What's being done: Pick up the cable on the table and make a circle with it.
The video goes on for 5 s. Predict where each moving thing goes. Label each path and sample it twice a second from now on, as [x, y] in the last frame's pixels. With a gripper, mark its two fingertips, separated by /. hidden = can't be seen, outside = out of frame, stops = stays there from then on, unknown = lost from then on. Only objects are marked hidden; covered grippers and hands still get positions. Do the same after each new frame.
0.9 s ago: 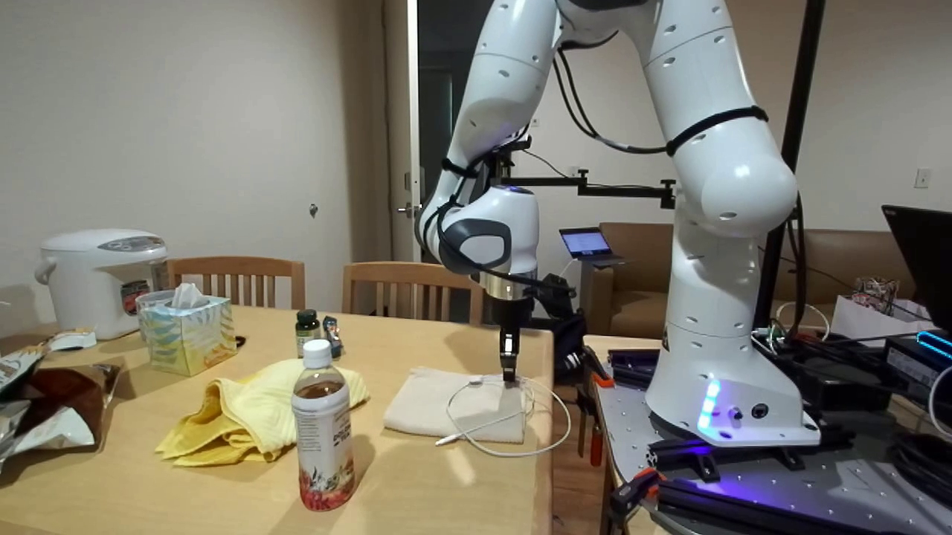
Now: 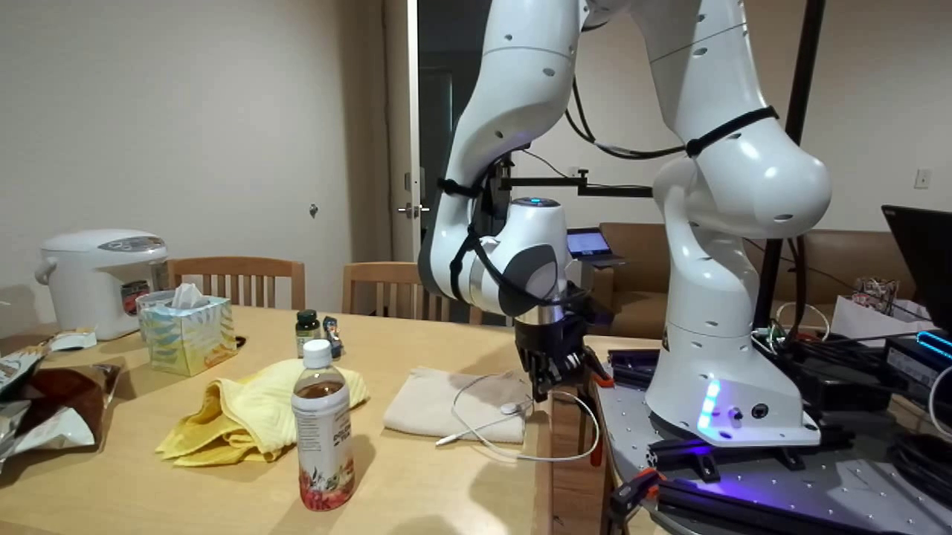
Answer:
white charging cable: [521, 418] [516, 416] [503, 408] [489, 399] [482, 400] [483, 409] [483, 417] [492, 425] [508, 432] [518, 437] [519, 436]
folded beige cloth: [457, 407] [457, 407] [457, 407] [457, 407] [457, 407] [457, 407] [457, 407] [461, 410] [468, 416] stops
gripper: [538, 399]/[539, 399] [529, 390]/[530, 391] [501, 368]/[501, 369] [464, 344]/[465, 345] [450, 352]/[451, 353] [445, 357]/[446, 357] [438, 374]/[439, 375] [464, 424]/[466, 426] [462, 422]/[483, 437] [484, 416]/[516, 445] [502, 423]/[524, 454]

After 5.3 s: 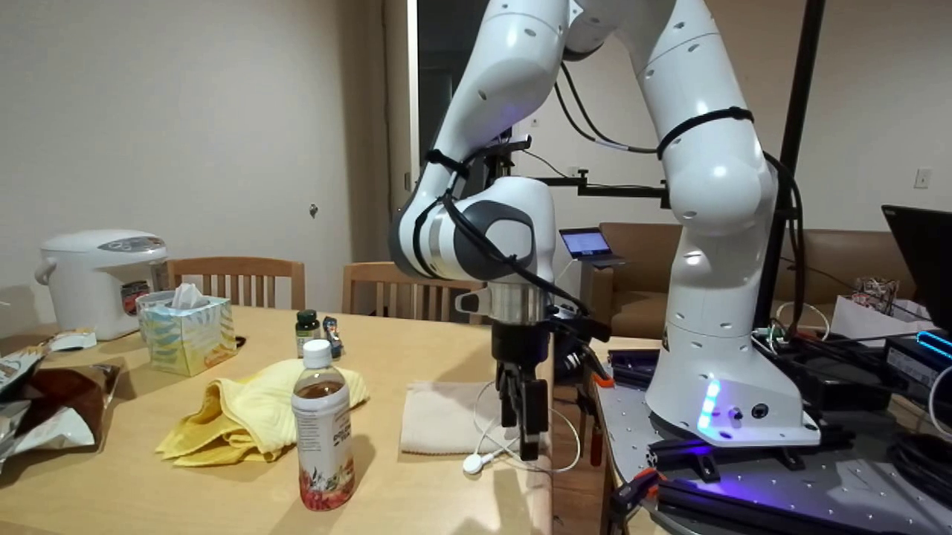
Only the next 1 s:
gripper: [508, 427]/[525, 458] [509, 423]/[509, 450] [538, 416]/[523, 444]

